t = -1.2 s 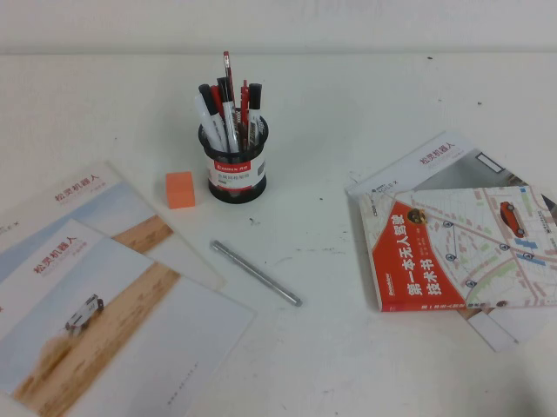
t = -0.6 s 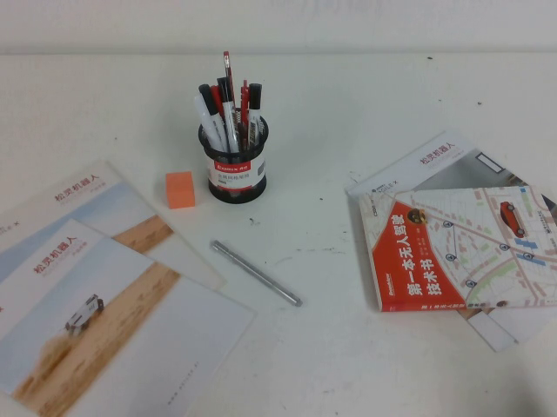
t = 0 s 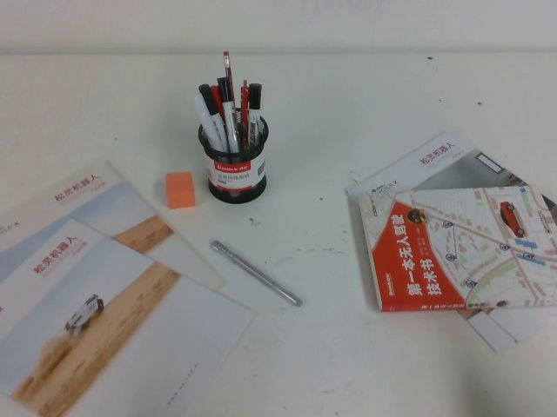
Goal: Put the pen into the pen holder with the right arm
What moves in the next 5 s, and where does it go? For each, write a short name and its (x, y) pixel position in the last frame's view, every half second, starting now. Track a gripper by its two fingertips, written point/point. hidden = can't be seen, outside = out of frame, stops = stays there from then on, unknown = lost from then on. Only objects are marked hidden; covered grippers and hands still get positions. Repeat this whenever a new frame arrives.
silver pen: (256, 273) (256, 273) (256, 273) (256, 273) (256, 273) (256, 273) (256, 273) (221, 236) (195, 181) (212, 101) (226, 103)
robot's right gripper: outside outside outside (485, 279)/(485, 279) (331, 260)/(350, 240) (256, 268)/(275, 244) (251, 281)/(264, 263) (228, 249)/(231, 245) (191, 185)/(195, 182) (212, 116)/(217, 113) (225, 62)/(230, 60)

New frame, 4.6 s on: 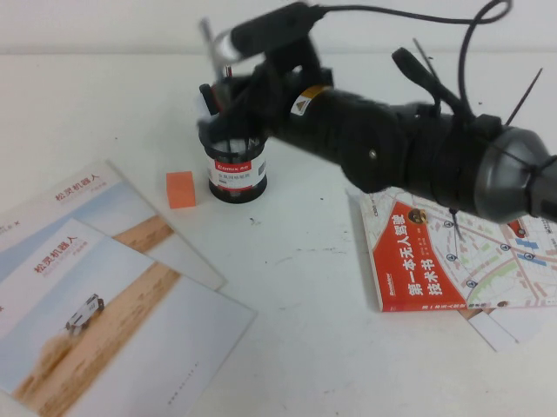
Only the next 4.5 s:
silver pen: (218, 83) (228, 108) (237, 129) stops
robot's right gripper: (224, 88)/(229, 85) (227, 76)/(232, 74) (222, 92)/(252, 79) (257, 14)/(257, 14) (376, 162)/(376, 162) (488, 215)/(488, 215) outside outside outside outside

